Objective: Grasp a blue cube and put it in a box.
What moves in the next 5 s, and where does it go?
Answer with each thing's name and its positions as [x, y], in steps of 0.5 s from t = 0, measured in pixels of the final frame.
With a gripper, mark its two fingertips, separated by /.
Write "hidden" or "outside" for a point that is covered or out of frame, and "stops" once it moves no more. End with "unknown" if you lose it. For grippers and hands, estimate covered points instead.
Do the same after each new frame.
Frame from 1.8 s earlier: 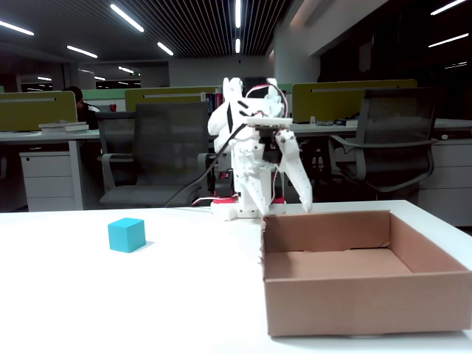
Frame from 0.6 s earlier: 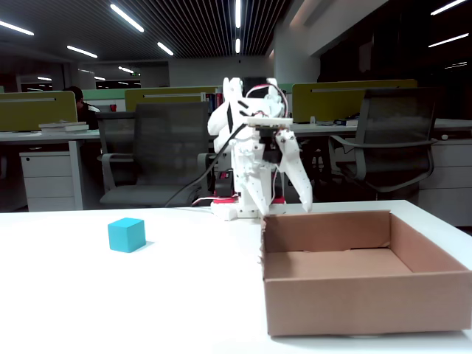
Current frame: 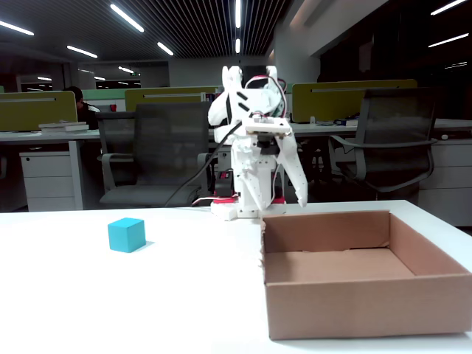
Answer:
blue cube: [127, 235] [127, 235] [127, 235] [127, 235] [127, 235] [127, 235] [127, 235] [127, 235] [126, 235] [127, 235] [126, 219]
white robot gripper: [262, 209]/[303, 206] [210, 163]/[258, 161] [166, 164]/[209, 166] [125, 169]/[164, 174] [102, 190]/[142, 198] [110, 219]/[153, 228] [112, 223]/[149, 234] [114, 228]/[145, 240] [114, 230]/[140, 242] [117, 230]/[140, 242] [113, 211]/[137, 224]

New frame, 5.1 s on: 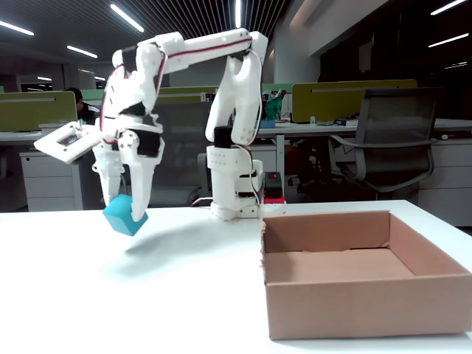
blue cube: [125, 215] [156, 174] [212, 134] [284, 129] [326, 174] [334, 216] [335, 258] [332, 258] stops
white robot gripper: [111, 206]/[136, 220] [139, 165]/[171, 176] [192, 129]/[231, 133] [262, 131]/[308, 127] [305, 177]/[351, 172] [314, 221]/[358, 214] [314, 263]/[358, 257] [312, 259]/[365, 250] [309, 255]/[373, 243] [306, 249]/[375, 234] [302, 231]/[376, 212]

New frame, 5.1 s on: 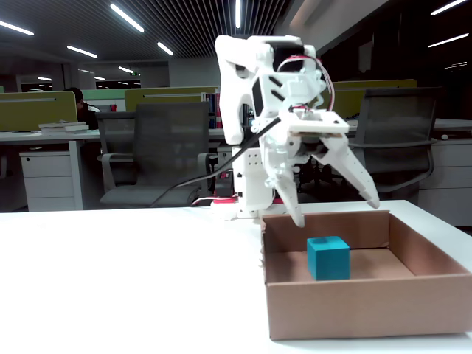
white robot gripper: [301, 226]/[376, 206] [298, 196]/[372, 178] [288, 178]/[355, 161] [280, 201]/[343, 185] [275, 216]/[338, 201] [274, 219]/[334, 206] [272, 220]/[327, 210] [269, 219]/[324, 209] [268, 217]/[323, 208] stops

